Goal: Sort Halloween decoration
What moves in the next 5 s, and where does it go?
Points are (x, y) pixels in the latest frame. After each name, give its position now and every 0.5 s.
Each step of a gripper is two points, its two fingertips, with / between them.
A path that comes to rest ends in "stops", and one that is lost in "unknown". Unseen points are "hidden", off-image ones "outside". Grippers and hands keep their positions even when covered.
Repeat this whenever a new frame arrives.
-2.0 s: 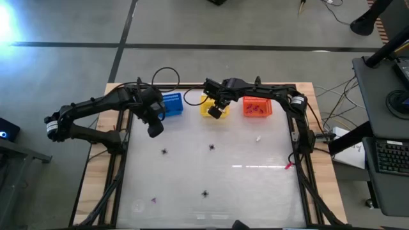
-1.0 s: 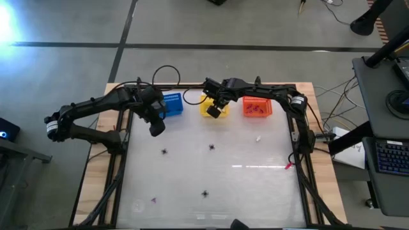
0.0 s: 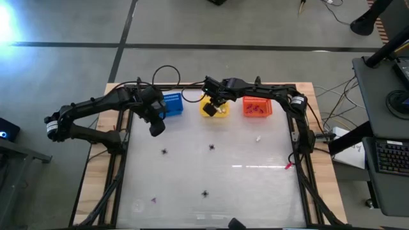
robot's left gripper: (163, 124)/(164, 127) (163, 124)/(164, 127) (163, 124)/(164, 127) (163, 123)/(164, 127) (166, 120)/(167, 123) (165, 119)/(167, 122) (163, 135)/(164, 139) (161, 150)/(161, 155) (153, 168)/(151, 173) (148, 174)/(147, 179) (148, 174)/(147, 180)
robot's right gripper: (214, 101)/(214, 100) (214, 101)/(214, 101) (213, 102)/(215, 98) (213, 102)/(215, 98) (209, 99)/(211, 96) (219, 108)/(221, 105) (225, 118)/(227, 114) (224, 134)/(225, 131) (218, 138)/(220, 135) (219, 155)/(221, 151) (208, 180)/(209, 176)

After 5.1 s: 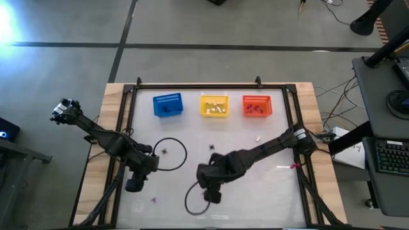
robot's left gripper: (148, 174)/(147, 180) (148, 175)/(147, 180) (148, 175)/(147, 180) (149, 175)/(147, 180) (150, 176)/(149, 181) (150, 176)/(149, 181) (151, 176)/(149, 181) (151, 175)/(150, 180) (151, 175)/(150, 180) (149, 170)/(148, 175) (148, 165)/(148, 170)
robot's right gripper: (207, 183)/(208, 179) (205, 194)/(204, 190) (202, 197)/(201, 193) (207, 196)/(206, 192) (207, 194)/(207, 190) (207, 196)/(206, 190) (204, 198)/(203, 192) (203, 196)/(203, 192) (203, 192)/(203, 192) (204, 170)/(204, 170) (199, 141)/(199, 141)

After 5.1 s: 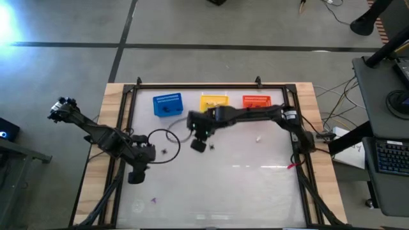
robot's left gripper: (149, 163)/(149, 168) (155, 151)/(155, 156) (157, 137)/(158, 141) (157, 135)/(159, 139) (157, 135)/(159, 140) (157, 135)/(158, 140) (157, 135)/(158, 140) (157, 135)/(157, 140) (156, 135)/(157, 140) (156, 139)/(157, 144) (161, 150)/(161, 154)
robot's right gripper: (197, 137)/(197, 137) (188, 111)/(188, 111) (181, 101)/(181, 101) (178, 106)/(178, 105) (175, 104)/(176, 103) (180, 103)/(182, 100) (208, 103)/(210, 99) (230, 121)/(232, 117) (234, 134)/(236, 130) (235, 142)/(238, 138) (235, 146)/(239, 142)

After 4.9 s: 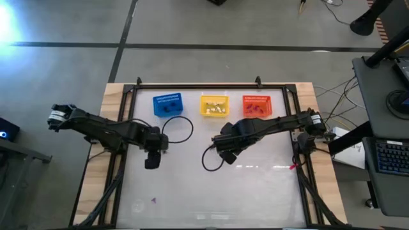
black toy spider: (164, 151) (164, 151) (164, 151) hidden hidden hidden hidden hidden hidden (167, 109) (167, 109)
robot's left gripper: (161, 150)/(161, 155) (163, 145)/(164, 149) (163, 148)/(164, 152) (163, 150)/(164, 154) (164, 151)/(164, 151) (169, 141)/(169, 141) (165, 104)/(165, 104) (166, 106)/(166, 106) (165, 107)/(167, 111) (159, 107)/(161, 110) (156, 104)/(158, 108)
robot's right gripper: (235, 146)/(239, 142) (235, 147)/(239, 142) (236, 149)/(239, 144) (234, 149)/(238, 145) (234, 149)/(238, 145) (234, 149)/(238, 145) (233, 144)/(236, 140) (233, 140)/(235, 135) (233, 134)/(235, 130) (237, 132)/(239, 128) (253, 130)/(257, 128)

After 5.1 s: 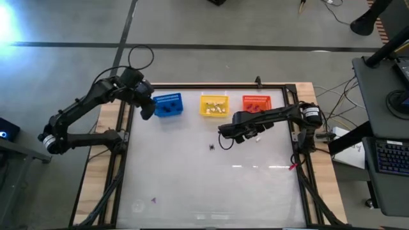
robot's right gripper: (255, 131)/(259, 129) (254, 134)/(259, 133) (259, 137)/(264, 137) (258, 139)/(263, 139) (260, 140)/(261, 140) (255, 136)/(255, 136) (244, 127)/(244, 126) (230, 107)/(230, 107) (219, 102)/(220, 102) stops

